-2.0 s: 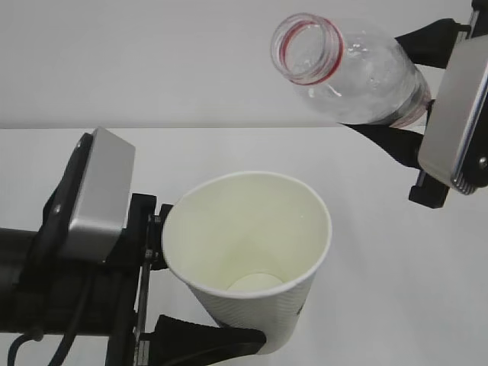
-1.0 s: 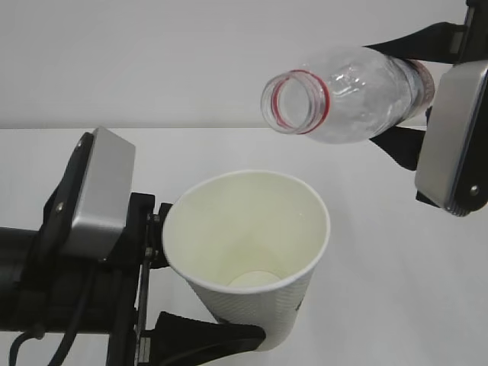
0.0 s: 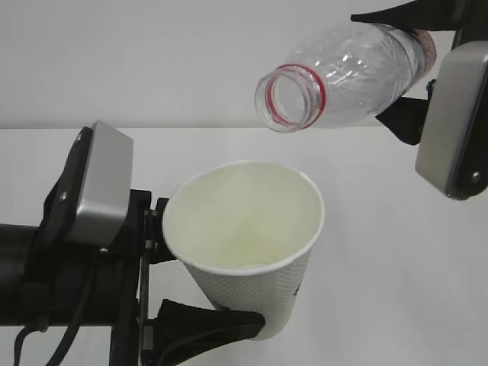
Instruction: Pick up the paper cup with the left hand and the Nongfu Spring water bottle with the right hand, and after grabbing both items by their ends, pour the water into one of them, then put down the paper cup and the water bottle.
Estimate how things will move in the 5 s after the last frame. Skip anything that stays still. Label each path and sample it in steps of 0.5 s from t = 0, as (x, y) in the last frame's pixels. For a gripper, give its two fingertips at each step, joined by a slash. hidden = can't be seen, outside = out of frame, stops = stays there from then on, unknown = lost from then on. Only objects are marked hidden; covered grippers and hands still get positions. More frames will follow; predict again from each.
white paper cup: (245, 246) (245, 245) (246, 245) (246, 247) (247, 249) (247, 253) (248, 256) stops
robot's left gripper: (243, 252)/(257, 317) (244, 251)/(258, 317) (245, 252)/(259, 317) (247, 252)/(260, 318) (249, 263)/(260, 334) stops

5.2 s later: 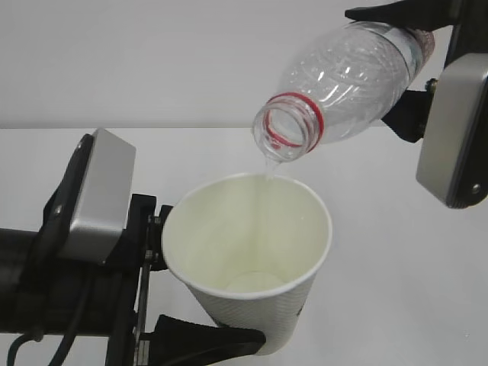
white paper cup: (248, 259) (248, 260) (249, 260) (249, 260) (249, 260) (249, 263) (249, 267) stops
robot's left gripper: (247, 263)/(258, 333) (247, 263)/(258, 333) (250, 264)/(260, 336) (250, 264)/(260, 336) (250, 264)/(260, 336) (250, 264)/(260, 336) (250, 269)/(259, 343) stops

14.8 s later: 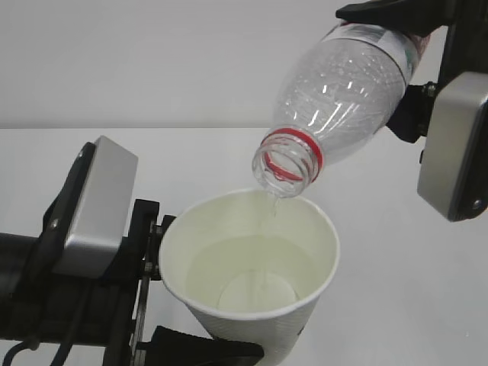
clear water bottle with red neck ring: (348, 95) (348, 95) (348, 95) (348, 94) (348, 92) (352, 72) (357, 47) (361, 29) (368, 11) (372, 6) (376, 2)
robot's right gripper: (344, 79)/(348, 19) (344, 79)/(348, 19) (344, 79)/(348, 18) (343, 78)/(347, 18) (342, 78)/(346, 17) (340, 78)/(348, 14) (336, 78)/(352, 14) (334, 78)/(355, 15) (332, 77)/(356, 16) (334, 66)/(362, 9) (333, 60)/(364, 9)

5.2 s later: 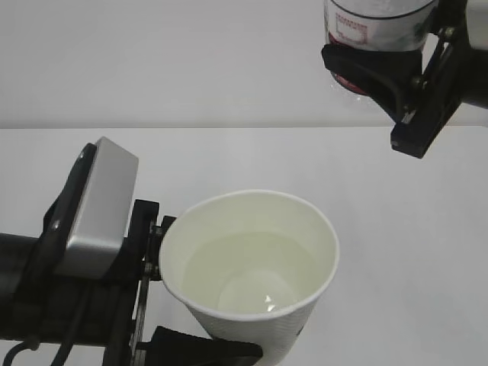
white paper cup: (249, 273) (249, 273) (248, 272) (248, 272) (248, 272) (247, 270) (245, 260) (241, 234) (239, 211) (239, 192) (239, 179)
clear water bottle with red neck ring: (377, 0) (375, 5) (373, 10) (381, 21) (389, 34) (389, 43) (385, 59) (381, 77) (378, 89) (376, 99) (375, 105)
robot's left gripper: (249, 276)/(256, 345) (248, 275)/(255, 344) (244, 273)/(252, 340) (244, 273)/(252, 340) (243, 273)/(251, 339) (242, 272)/(250, 337) (239, 262)/(250, 323) (234, 239)/(249, 294) (229, 210)/(249, 257) (237, 207)/(260, 246) (232, 191)/(257, 228)
robot's right gripper: (335, 54)/(368, 5) (322, 79)/(352, 40) (328, 71)/(361, 40) (352, 57)/(389, 35) (360, 72)/(398, 54) (360, 79)/(397, 66) (358, 93)/(393, 83) (353, 111)/(387, 102) (351, 121)/(384, 113) (349, 127)/(381, 119) (349, 131)/(381, 123)

